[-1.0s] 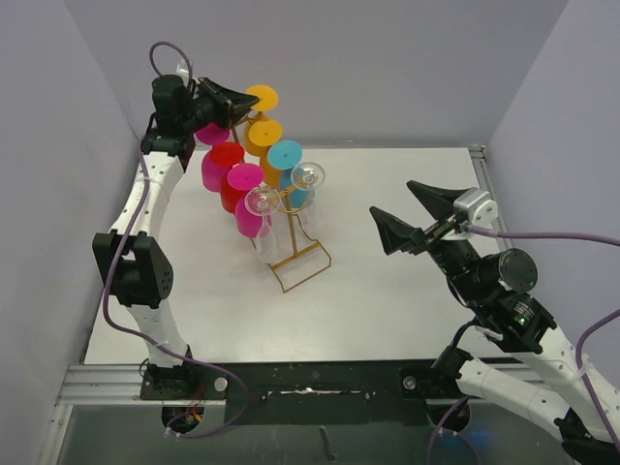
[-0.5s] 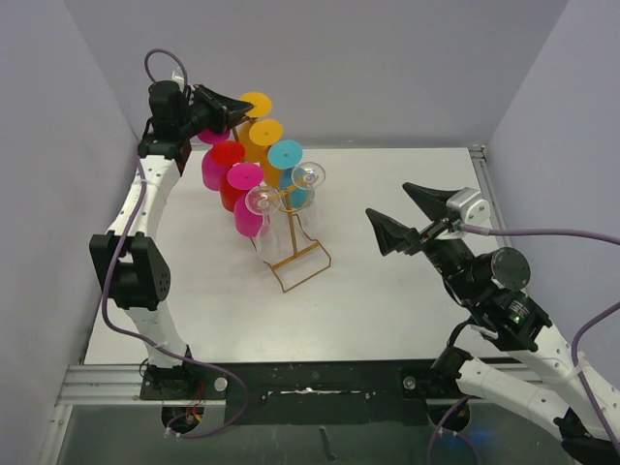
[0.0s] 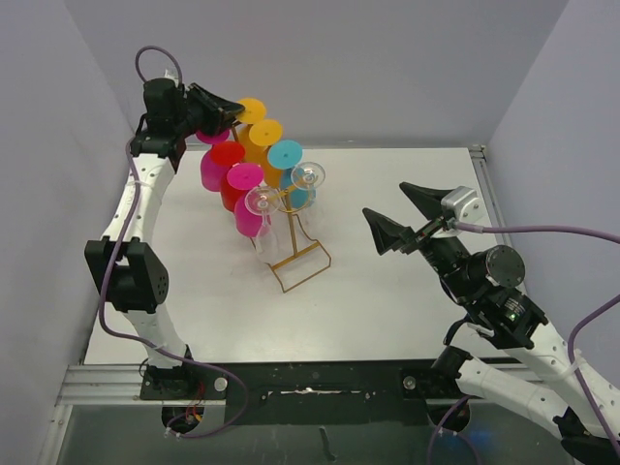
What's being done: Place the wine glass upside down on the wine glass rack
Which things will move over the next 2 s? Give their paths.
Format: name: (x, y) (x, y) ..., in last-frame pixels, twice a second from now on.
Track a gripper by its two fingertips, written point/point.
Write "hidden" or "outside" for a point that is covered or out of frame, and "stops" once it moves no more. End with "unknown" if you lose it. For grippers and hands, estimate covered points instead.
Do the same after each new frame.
robot's left gripper: (240, 110)/(241, 107) (227, 106)/(232, 97) (184, 107)/(195, 97) (149, 197)/(176, 191) (136, 214)/(166, 211)
robot's right gripper: (364, 205)/(396, 183) (364, 203)/(396, 182) (375, 205)/(407, 198) (417, 230)/(450, 235) (453, 224)/(488, 233)

